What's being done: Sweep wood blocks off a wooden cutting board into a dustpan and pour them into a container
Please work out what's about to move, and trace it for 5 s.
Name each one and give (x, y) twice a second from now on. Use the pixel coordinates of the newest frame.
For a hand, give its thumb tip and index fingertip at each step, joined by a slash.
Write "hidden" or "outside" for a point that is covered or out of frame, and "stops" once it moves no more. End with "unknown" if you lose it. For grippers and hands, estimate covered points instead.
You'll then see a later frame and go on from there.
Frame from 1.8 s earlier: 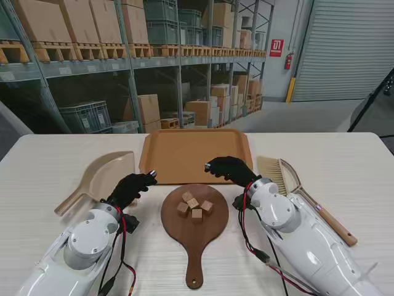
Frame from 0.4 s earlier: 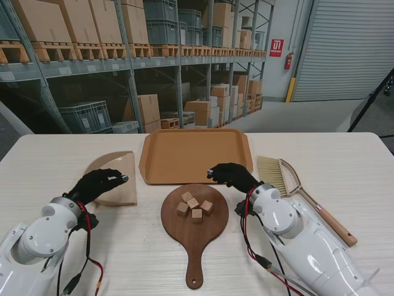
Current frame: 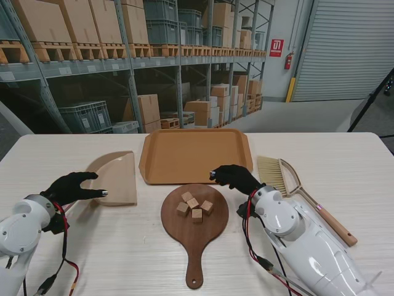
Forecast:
beige plastic dustpan: (107, 181) (107, 181) (107, 181) (107, 181) (107, 185) (105, 196) (101, 204) (96, 212) (96, 216) (114, 214) (126, 215)
left hand: (106, 193)/(97, 176) (86, 204)/(78, 182) (86, 204)/(77, 184) (85, 204)/(77, 187) (83, 205)/(74, 190) (79, 211)/(69, 198) (76, 221)/(64, 209) (70, 231)/(56, 221) (69, 238)/(53, 229) (87, 233)/(73, 223) (99, 232)/(86, 221)
right hand: (211, 173)/(210, 179) (212, 175)/(211, 180) (212, 175)/(211, 181) (212, 176)/(211, 182) (211, 177)/(210, 183) (211, 179)/(210, 185) (213, 181)/(212, 187) (215, 181)/(214, 188) (218, 180)/(217, 188) (224, 177)/(224, 184) (239, 171)/(241, 177)

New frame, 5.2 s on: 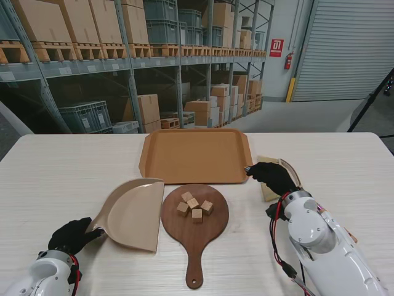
beige plastic dustpan: (129, 216) (133, 216) (132, 221) (132, 223) stops
hand brush with wooden handle: (295, 192) (295, 192) (295, 192) (295, 192) (295, 192) (295, 194) (293, 200) stops
left hand: (103, 231)/(91, 221) (108, 232)/(95, 222) (106, 235)/(93, 224) (107, 238)/(94, 227) (107, 239)/(94, 228) stops
right hand: (246, 168)/(247, 174) (277, 168)/(282, 169) (300, 179)/(310, 175) (314, 202)/(326, 190) (318, 217)/(329, 204) (321, 224)/(329, 209) (331, 225)/(333, 210) (323, 219)/(330, 207) (324, 219)/(330, 208) (327, 220)/(331, 209) (331, 223)/(333, 210)

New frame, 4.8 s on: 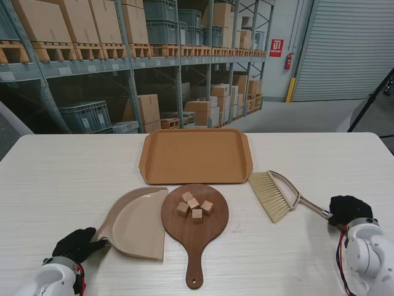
hand brush with wooden handle: (293, 202) (293, 202) (293, 202) (293, 202) (294, 202) (294, 202) (294, 202) (295, 200) (294, 199) (293, 197) (293, 188)
right hand: (329, 221)/(331, 209) (334, 226)/(337, 213) (335, 226)/(339, 211) (334, 230)/(337, 212) (336, 232)/(336, 213) (335, 232)/(335, 213) (333, 231)/(335, 214) (330, 231)/(335, 215) (331, 228)/(336, 212) (332, 223)/(337, 208) (331, 217)/(337, 203)

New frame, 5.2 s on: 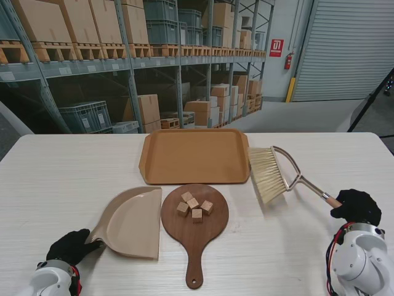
beige plastic dustpan: (128, 224) (128, 224) (130, 225) (132, 226) (134, 227) (135, 228) stops
hand brush with wooden handle: (293, 183) (280, 187) (264, 196) (251, 198) (237, 199) (222, 197) (224, 195) (220, 200) (205, 205) (180, 212) (183, 204)
small wooden block: (187, 197) (187, 197) (187, 197) (187, 197) (187, 197) (179, 197) (176, 197) (170, 199) (157, 207) hidden (139, 205)
small wooden block: (193, 204) (193, 204) (193, 204) (192, 204) (192, 205) (183, 205) (181, 204) (175, 206) (164, 212) hidden (150, 220)
small wooden block: (183, 209) (183, 209) (183, 209) (182, 209) (181, 210) (174, 212) (173, 212) (168, 215) (155, 224) (146, 229) (144, 229)
small wooden block: (207, 207) (207, 207) (207, 207) (203, 209) (198, 211) (188, 213) (187, 213) (182, 215) (171, 223) (155, 233) (151, 235)
small wooden block: (197, 216) (197, 216) (197, 216) (195, 218) (191, 220) (187, 223) (186, 223) (183, 226) (176, 232) (178, 251) (179, 255)
left hand: (102, 244)/(90, 232) (102, 244)/(90, 232) (105, 244)/(92, 232) (107, 245)/(94, 232) (108, 245)/(95, 233) (109, 247)/(97, 233) (109, 248)/(97, 234) stops
right hand: (331, 213)/(338, 200) (321, 215)/(327, 201) (307, 221)/(311, 206) (294, 221)/(297, 206) (279, 220)/(282, 205) (264, 216)/(267, 202) (267, 215)/(269, 200) (263, 218)/(265, 203) (250, 221)/(251, 206) (231, 223)/(231, 206) (236, 216)/(236, 200)

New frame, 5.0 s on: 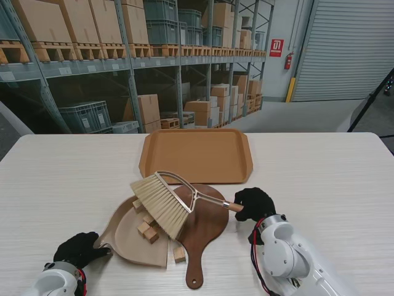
hand brush with wooden handle: (183, 204) (203, 220) (222, 236) (231, 249) (234, 261) (235, 260) (228, 244) (213, 242) (210, 238) (229, 222) (249, 206)
small wooden block: (179, 255) (179, 255) (179, 255) hidden (179, 255) (178, 254) (173, 247) (164, 245) (153, 241) stops
right hand: (236, 216)/(236, 200) (258, 222)/(254, 206) (276, 230)/(269, 214) (286, 239)/(277, 222) (288, 245)/(277, 228) (287, 242)/(276, 225) (280, 231)/(270, 215) (265, 229)/(256, 214) (262, 227)/(254, 211) (280, 221)/(275, 205) (298, 216)/(295, 199)

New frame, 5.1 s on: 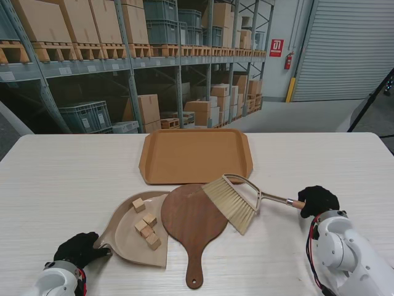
hand brush with wooden handle: (252, 203) (270, 205) (275, 208) (278, 208) stops
right hand: (302, 215)/(299, 198) (318, 221)/(317, 205) (323, 228)/(321, 211) (326, 228)/(323, 211) (328, 229)/(325, 212) (328, 229)/(325, 212) (323, 224)/(321, 207) (311, 212)/(310, 197) (274, 181)/(276, 171) (238, 167)/(242, 160) (220, 177)/(221, 171)

